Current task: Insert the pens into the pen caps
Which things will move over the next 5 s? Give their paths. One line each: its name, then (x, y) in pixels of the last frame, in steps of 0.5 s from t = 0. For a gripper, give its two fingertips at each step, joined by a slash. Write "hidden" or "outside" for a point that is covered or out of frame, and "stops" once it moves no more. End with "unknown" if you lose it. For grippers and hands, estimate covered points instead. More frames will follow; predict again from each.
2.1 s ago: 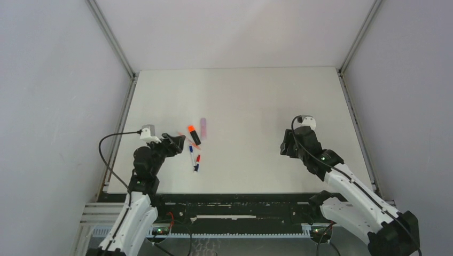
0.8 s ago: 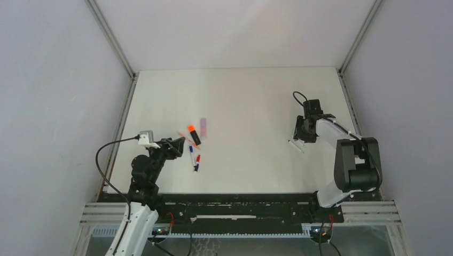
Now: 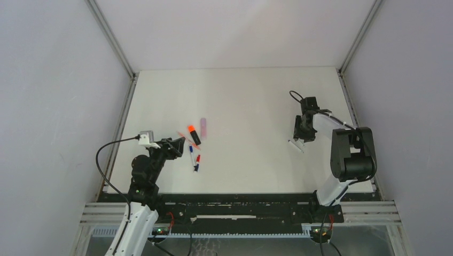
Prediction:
white pen with blue tip: (300, 143) (302, 141) (302, 141) (289, 147) (258, 163) (242, 180) (241, 197) (241, 200) (239, 200) (214, 167) (186, 134)
robot's left gripper: (172, 138)/(183, 137) (172, 138)/(184, 137) (172, 138)/(184, 137) (174, 137)/(186, 138) (202, 145)/(212, 156) (226, 175)/(232, 192) (231, 180)/(235, 196) (237, 187)/(239, 198) (240, 196)/(240, 197) (236, 181)/(236, 181) (190, 132)/(190, 132)
robot's right gripper: (297, 139)/(305, 141) (300, 140)/(304, 141) (303, 140)/(305, 140) (304, 136)/(305, 136) (260, 137)/(261, 137) (241, 190)/(241, 190) (241, 199)/(241, 199) (239, 200)/(239, 199) (237, 198)/(238, 198) (238, 176)/(243, 173) (240, 148)/(249, 143)

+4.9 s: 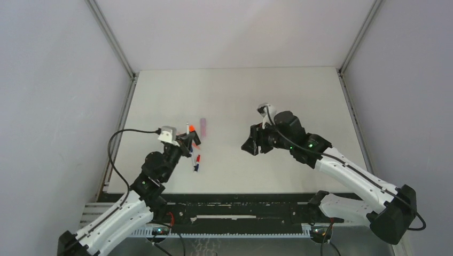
white pen with blue tip: (188, 134) (171, 139) (162, 142) stops
blue pen cap: (196, 168) hidden hidden hidden hidden hidden hidden hidden (227, 169) stops
robot's left gripper: (193, 133)/(193, 133) (169, 138)/(170, 138) (165, 139)/(165, 139) stops
robot's right gripper: (242, 147)/(251, 142) (209, 162)/(219, 156) (189, 169)/(200, 163) (195, 168)/(201, 165) (214, 166)/(215, 165) (226, 166)/(227, 165) (226, 172)/(231, 167) (229, 173)/(235, 167) (233, 167)/(239, 162) (232, 163)/(238, 158) (231, 162)/(237, 157)

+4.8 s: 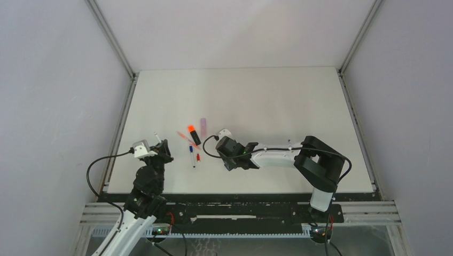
white pen with blue tip: (161, 141) (161, 142) (160, 142) (171, 143) (185, 144) (199, 150) (207, 162) stops
blue pen cap: (226, 166) (227, 167) (228, 168) (229, 161) (230, 153) (227, 145) (216, 141) (211, 145) (209, 147) (207, 149) (205, 151)
robot's left gripper: (164, 140)/(164, 140) (164, 140)/(164, 140) (163, 140)/(164, 140) (164, 141)/(164, 141) (179, 139)/(180, 139) (210, 153)/(210, 154) (216, 164)/(216, 164) stops
robot's right gripper: (230, 161)/(236, 157) (223, 159)/(229, 155) (223, 163)/(228, 159) (225, 164)/(228, 162) (228, 156)/(228, 155) (226, 137)/(226, 137) (215, 135)/(215, 134) (209, 139)/(209, 139) (206, 142)/(207, 142) (205, 144)/(205, 143) (204, 146)/(204, 145)

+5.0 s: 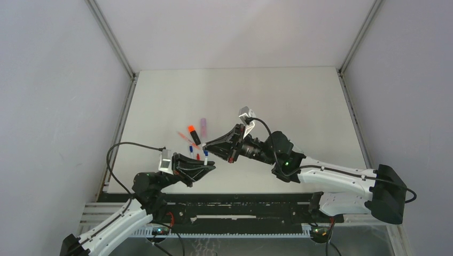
white pen with blue tip: (206, 162) (205, 162) (205, 162) (207, 162) (208, 163) (207, 165) (206, 166) (205, 167) (203, 159) (194, 153) (185, 158)
blue pen cap: (205, 151) (204, 152) (205, 152) (208, 152) (209, 153) (208, 155) (206, 156) (205, 157) (203, 149) (193, 145) (183, 150)
robot's left gripper: (215, 164)/(215, 165) (214, 165)/(214, 165) (214, 165)/(214, 165) (216, 166)/(216, 167) (217, 168)/(217, 168) (216, 170)/(216, 170) (214, 171)/(214, 171) (214, 173)/(214, 173) (214, 172)/(214, 173) (197, 154)/(197, 154) (187, 165)/(188, 165)
robot's right gripper: (204, 146)/(204, 145) (203, 148)/(203, 147) (205, 148)/(205, 147) (207, 150)/(208, 149) (207, 151)/(208, 151) (207, 155)/(207, 154) (205, 157)/(206, 156) (204, 159)/(204, 159) (205, 158)/(205, 157) (232, 167)/(241, 155) (246, 161)/(258, 154)

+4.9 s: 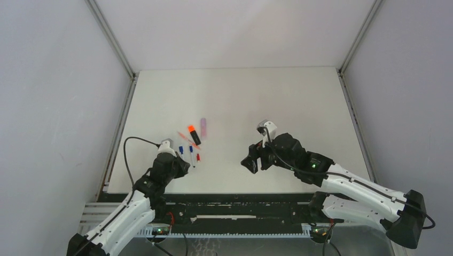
white pen with blue tip: (183, 157) (192, 159) stops
robot's left gripper: (187, 165)/(188, 165) (182, 164)/(192, 161) (168, 143)/(183, 141) stops
robot's right gripper: (242, 161)/(254, 153) (251, 158)/(264, 152) (279, 148)/(293, 149) (288, 141)/(302, 144) (284, 137)/(298, 140) (283, 135)/(296, 137) (279, 137)/(291, 139) (272, 142)/(284, 143) (287, 139)/(300, 145) (293, 141)/(303, 149) (297, 144)/(300, 147)

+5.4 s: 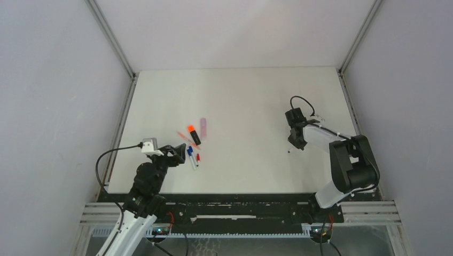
white pen with black end: (297, 149) (264, 148) (233, 149) (226, 151) (222, 153) (200, 146) (174, 141) (164, 143) stops
robot's left gripper: (170, 145)/(184, 144) (198, 150)/(207, 151) (225, 154)/(230, 160) (227, 153)/(230, 156) (228, 155)/(228, 155) (205, 141)/(205, 141) (172, 140)/(172, 140) (167, 142)/(167, 142) stops
robot's right gripper: (297, 144)/(298, 145) (269, 140)/(270, 140) (232, 144)/(232, 144) (224, 147)/(224, 147) (221, 149)/(221, 149) (224, 157)/(232, 152) (206, 155)/(212, 152) (197, 159)/(202, 156) (198, 159)/(201, 158) (205, 158)/(206, 157) (227, 169)/(228, 168)

